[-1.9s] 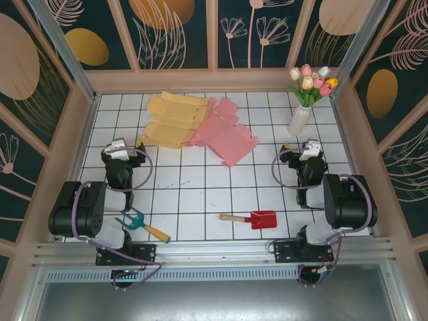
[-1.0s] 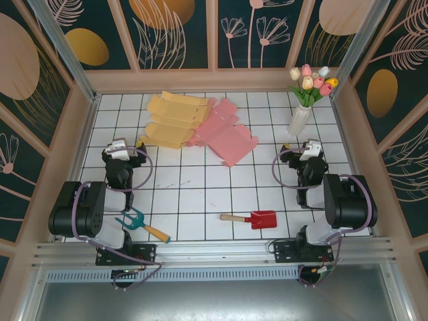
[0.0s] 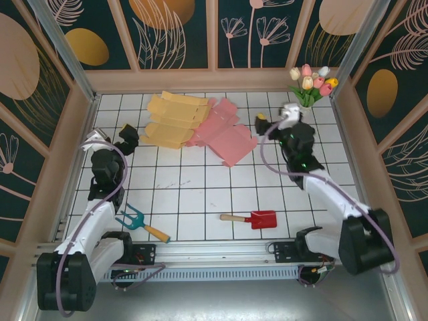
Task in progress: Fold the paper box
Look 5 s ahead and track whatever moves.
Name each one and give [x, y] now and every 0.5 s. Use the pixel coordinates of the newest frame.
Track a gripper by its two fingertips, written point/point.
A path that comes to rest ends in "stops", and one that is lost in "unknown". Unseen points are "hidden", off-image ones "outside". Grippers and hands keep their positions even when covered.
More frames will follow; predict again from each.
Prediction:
pink paper box: [222, 132] [222, 132] [221, 130] [221, 125] [224, 131] [230, 143] [235, 155] [237, 159] [237, 159] [236, 158] [233, 155]
robot's left gripper: [109, 137]/[127, 125] [130, 150]/[143, 137] [126, 156]/[137, 141] [122, 163]/[133, 146] [121, 162]/[132, 146] [127, 157]/[139, 143] [143, 153]/[157, 142] [175, 157]/[192, 150] [192, 161]/[204, 157] [197, 163]/[204, 160] [201, 142]/[202, 142]
robot's right gripper: [261, 114]/[286, 110] [215, 147]/[226, 136] [210, 150]/[217, 141] [216, 144]/[217, 143] [217, 128]/[217, 127] [244, 131]/[245, 131] [229, 172]/[234, 171] [238, 157]/[251, 154] [238, 168]/[252, 164] [237, 169]/[250, 165] [235, 167]/[252, 159]

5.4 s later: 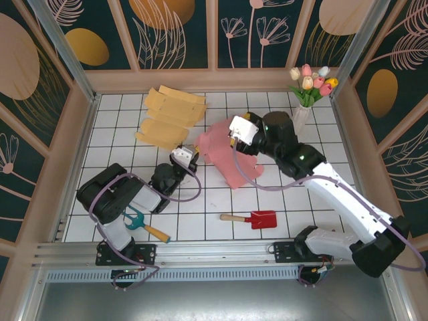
pink paper box: [230, 152] [231, 155] [231, 157] [231, 159] [231, 159] [230, 159] [231, 156] [233, 161] [238, 167] [241, 170] [241, 168]
robot's left gripper: [197, 147]/[197, 147] [196, 152]/[197, 152] [196, 154]/[197, 154] [197, 155]/[197, 155] [197, 155]/[197, 155] [196, 154]/[196, 154] [179, 129]/[184, 130] [202, 136]/[203, 136] [211, 132]/[212, 132] [211, 134]/[211, 134] [225, 140]/[226, 140]
robot's right gripper: [234, 138]/[243, 120] [248, 136]/[249, 121] [241, 130]/[240, 119] [240, 128]/[239, 118] [238, 130]/[236, 122] [237, 129]/[237, 128] [246, 131]/[246, 130] [251, 137]/[251, 136] [256, 143]/[256, 143] stops

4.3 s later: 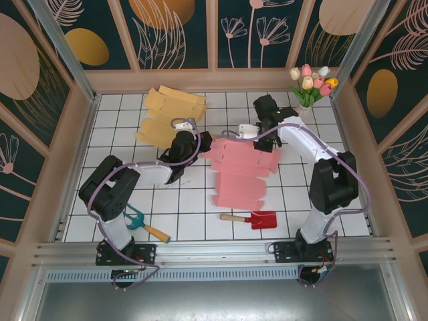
pink paper box: [241, 171] [241, 169] [241, 166] [242, 162] [242, 160] [242, 160] [244, 165] [247, 172] [249, 174] stops
robot's left gripper: [209, 134]/[209, 133] [221, 140]/[221, 140] [221, 142]/[223, 142] [212, 152]/[214, 151] [209, 152]/[211, 152] [220, 150]/[222, 150] [215, 150]/[217, 150] [193, 155]/[198, 155] [204, 162]/[209, 164] [211, 167]/[215, 170] [219, 165]/[223, 168]

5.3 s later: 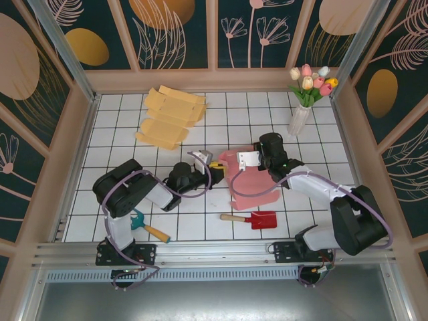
pink paper box: [250, 176] [250, 177] [249, 178] [246, 177] [244, 176] [244, 176] [244, 176] [244, 176] [241, 174] [239, 173] [238, 172]
robot's left gripper: [222, 165]/[226, 168] [226, 167]/[229, 170] [229, 167]/[231, 168] [229, 159]/[232, 161] [226, 164]/[229, 165] [224, 167]/[227, 169] [225, 167]/[228, 169] [230, 162]/[232, 163] [226, 159]/[228, 160] [221, 152]/[221, 152] [221, 157]/[225, 158]
robot's right gripper: [257, 148]/[257, 147] [257, 150]/[257, 150] [256, 151]/[256, 150] [256, 151]/[256, 151] [256, 152]/[256, 151] [254, 154]/[254, 154] stops

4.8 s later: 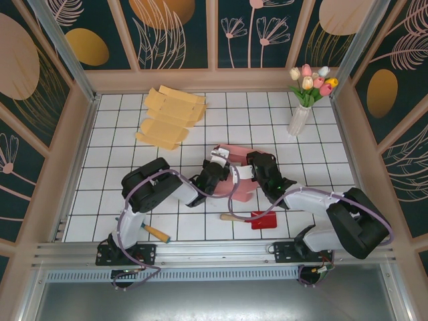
robot's left gripper: [222, 154]/[223, 154] [215, 160]/[221, 163] [207, 159]/[213, 163] [219, 157]/[223, 160] [221, 153]/[225, 155] [218, 151]/[219, 151] [214, 153]/[218, 155] [214, 153]/[221, 156] [219, 146]/[219, 146] [215, 146]/[219, 146] [214, 149]/[220, 150]

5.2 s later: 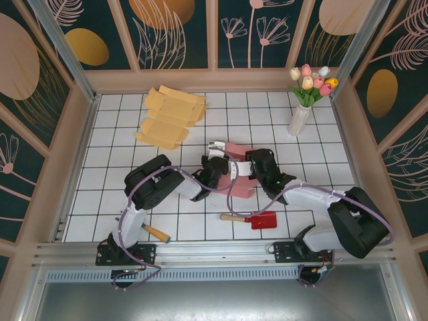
robot's right gripper: [248, 154]/[248, 154] [247, 154]/[247, 154] [247, 155]/[247, 154] [247, 155]/[247, 154] [244, 160]/[245, 153] [246, 132]/[257, 128] [247, 147]/[256, 150] [248, 147]/[257, 150] [241, 147]/[248, 149] [243, 149]/[251, 152] [247, 157]/[256, 159]

